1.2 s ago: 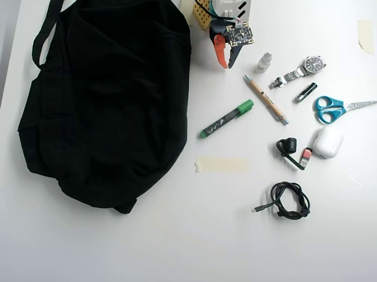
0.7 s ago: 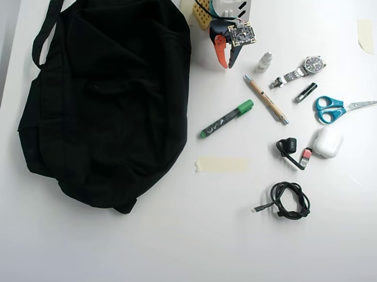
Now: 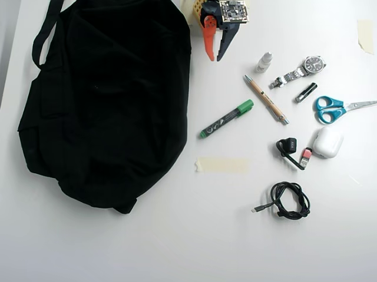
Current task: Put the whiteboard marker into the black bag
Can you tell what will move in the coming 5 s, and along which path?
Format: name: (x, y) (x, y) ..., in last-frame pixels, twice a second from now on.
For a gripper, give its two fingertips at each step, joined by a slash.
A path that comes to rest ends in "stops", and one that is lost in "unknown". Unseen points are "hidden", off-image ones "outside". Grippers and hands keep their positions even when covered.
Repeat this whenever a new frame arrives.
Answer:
green-capped whiteboard marker: (227, 119) (227, 119) (227, 119) (227, 119) (227, 119) (227, 119) (228, 120) (223, 121) (173, 101) (113, 66) (120, 77)
gripper: (217, 62)/(216, 62) (214, 85)/(212, 85) (231, 95)/(222, 92) (242, 118)/(230, 113) (245, 119)/(223, 111) (240, 121)/(220, 114) (238, 122)/(230, 119) (239, 122)/(236, 121) (180, 104)/(177, 102) (114, 59)/(104, 37) (217, 73)/(216, 73)

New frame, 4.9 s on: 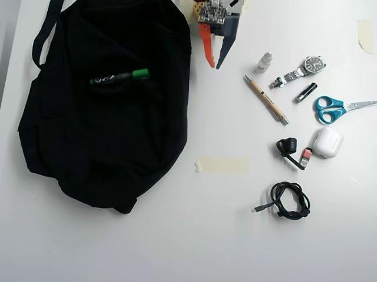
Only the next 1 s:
gripper: (218, 67)/(218, 67) (221, 71)/(220, 71) (229, 70)/(228, 70)

